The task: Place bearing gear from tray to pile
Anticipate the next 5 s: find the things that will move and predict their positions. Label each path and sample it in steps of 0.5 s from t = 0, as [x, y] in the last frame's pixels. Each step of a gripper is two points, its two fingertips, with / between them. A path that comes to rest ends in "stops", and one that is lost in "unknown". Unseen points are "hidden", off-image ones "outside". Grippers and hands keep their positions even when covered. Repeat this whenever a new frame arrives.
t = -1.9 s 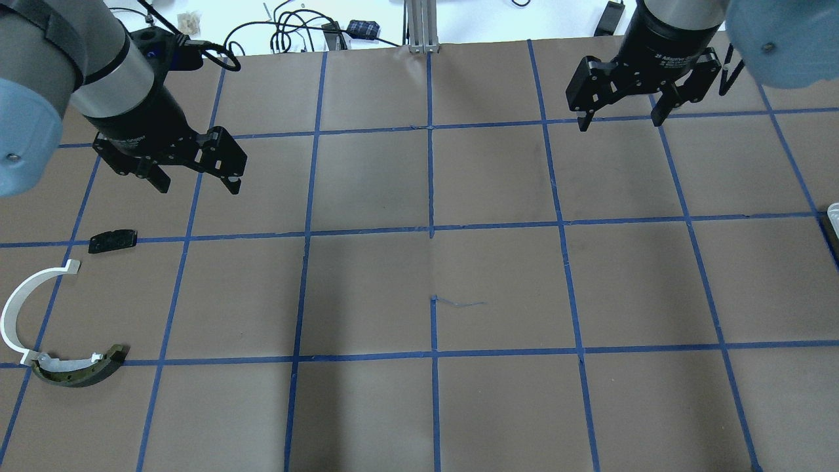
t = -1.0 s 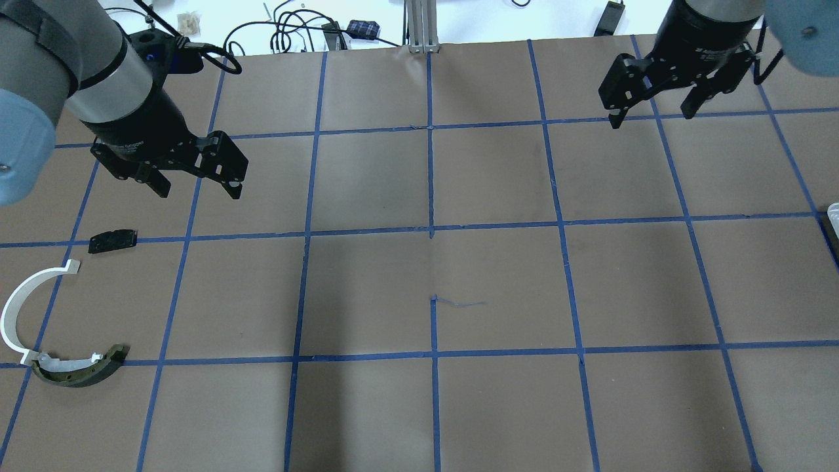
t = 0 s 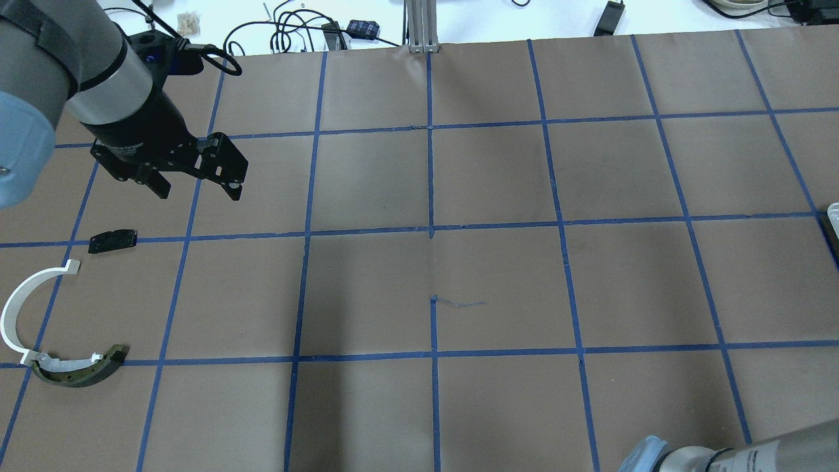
small black bearing gear: hidden hidden hidden hidden hidden hidden hidden hidden [682, 156] [487, 170] [469, 198]
robot's right gripper: outside outside outside outside/[833, 210] outside/[836, 215] outside outside [809, 155]/[808, 141] [635, 146]/[641, 133] [472, 163]/[484, 155] [414, 184]/[427, 179]

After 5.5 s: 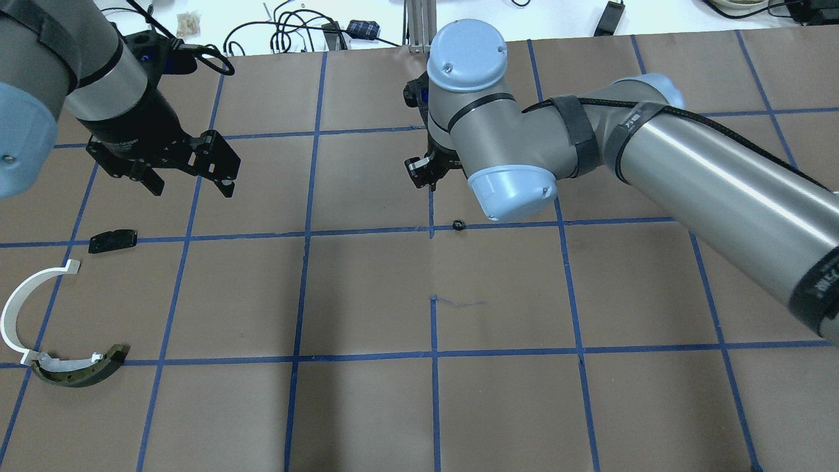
small black bearing gear: [458, 226] [446, 245] [442, 252] [442, 252] [442, 252] [442, 252] [442, 252] [442, 252] [443, 250] [377, 205] [244, 170]
robot's left gripper: [165, 188]/[226, 188] [191, 182]/[247, 180] [265, 178]/[316, 178] [341, 192]/[387, 198] [383, 208]/[426, 219] [395, 221]/[435, 234] [403, 231]/[443, 243] [410, 236]/[439, 246] [423, 240]/[429, 242] [381, 202]/[387, 203] [238, 165]/[244, 166]
robot's right gripper: [418, 181]/[446, 170] [514, 156]/[556, 131] [716, 148]/[738, 114] outside outside [830, 229]/outside [835, 234]/outside [834, 236]/outside [832, 237]/outside [826, 239]/[838, 224] [830, 235]/[835, 228]

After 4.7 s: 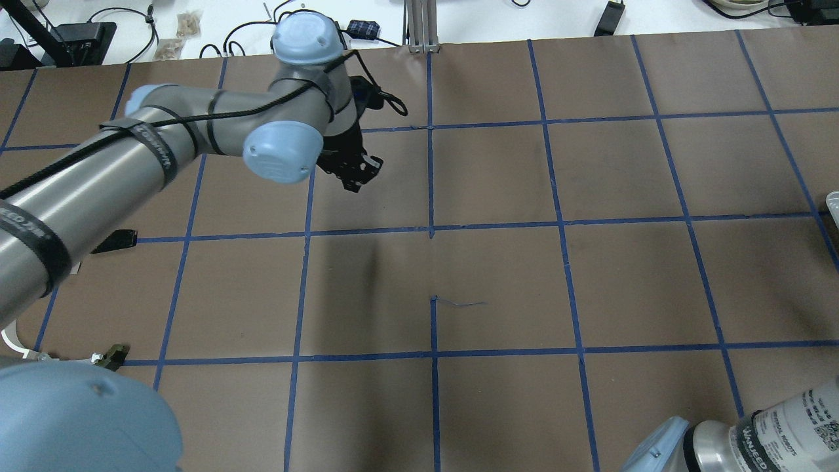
small black bearing gear: [351, 187] [201, 173] [104, 213] [71, 260] [72, 268] [75, 272] stops
small black bearing gear: hidden hidden hidden [800, 156] [614, 162] hidden hidden hidden [385, 237] stops
robot's left gripper: [341, 184]/[347, 185] [194, 165]/[201, 167] [80, 215]/[86, 216] [65, 257]/[72, 258] [68, 265]/[74, 266] [59, 266]/[78, 270] [47, 260]/[87, 267] [93, 226]/[136, 232] [169, 190]/[213, 196] [243, 176]/[287, 180] [322, 185]/[364, 189]
robot's right gripper: [826, 239]/[837, 225] [836, 231]/outside outside [745, 147]/[756, 141] [577, 154]/[591, 151] [443, 182]/[456, 181] [404, 203]/[416, 203] [399, 204]/[413, 203] [394, 191]/[440, 189] [491, 144]/[546, 140] [526, 128]/[588, 123]

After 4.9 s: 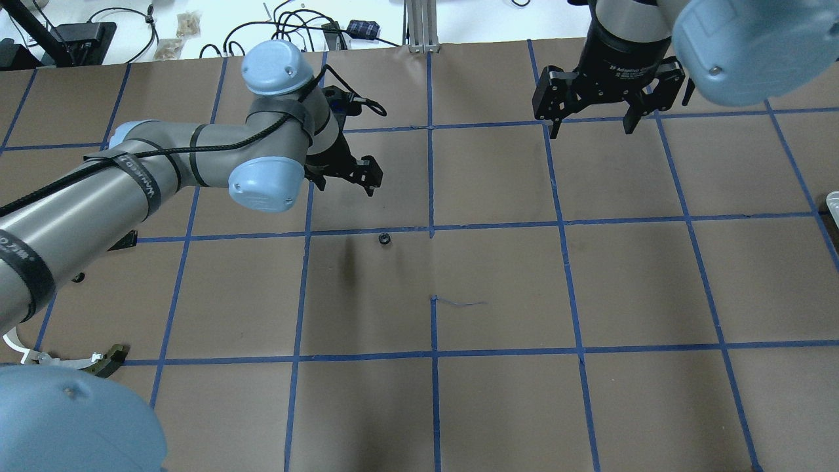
small black bearing gear: [384, 239] [384, 239] [384, 239] [384, 239] [384, 238] [377, 234] [295, 199] [229, 210] [168, 239] [108, 269] [86, 283]
robot's left gripper: [313, 182]/[355, 186] [344, 197]/[385, 206] [348, 213]/[387, 222] [349, 221]/[385, 229] [359, 226]/[378, 231] [362, 220]/[372, 222] [297, 191]/[308, 192] [166, 200]/[177, 200] [94, 249]/[106, 249] [85, 270]/[97, 270] [82, 277]/[93, 278]
robot's right gripper: [525, 130]/[587, 126] [539, 120]/[604, 115] [541, 98]/[605, 93] [540, 94]/[605, 89] [537, 96]/[602, 91] [537, 99]/[601, 94] stops

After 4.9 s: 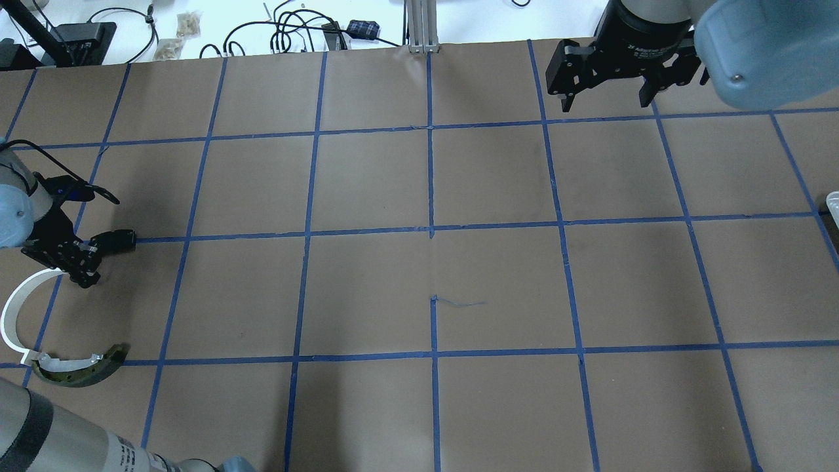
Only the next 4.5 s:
robot's left gripper: [83, 277]/[94, 277] [82, 277]/[93, 278] [65, 273]/[101, 276] [62, 272]/[105, 276] [69, 273]/[106, 276] [85, 268]/[106, 270] [90, 210]/[138, 217] [159, 172]/[210, 175] [186, 169]/[242, 172] [189, 177]/[247, 176]

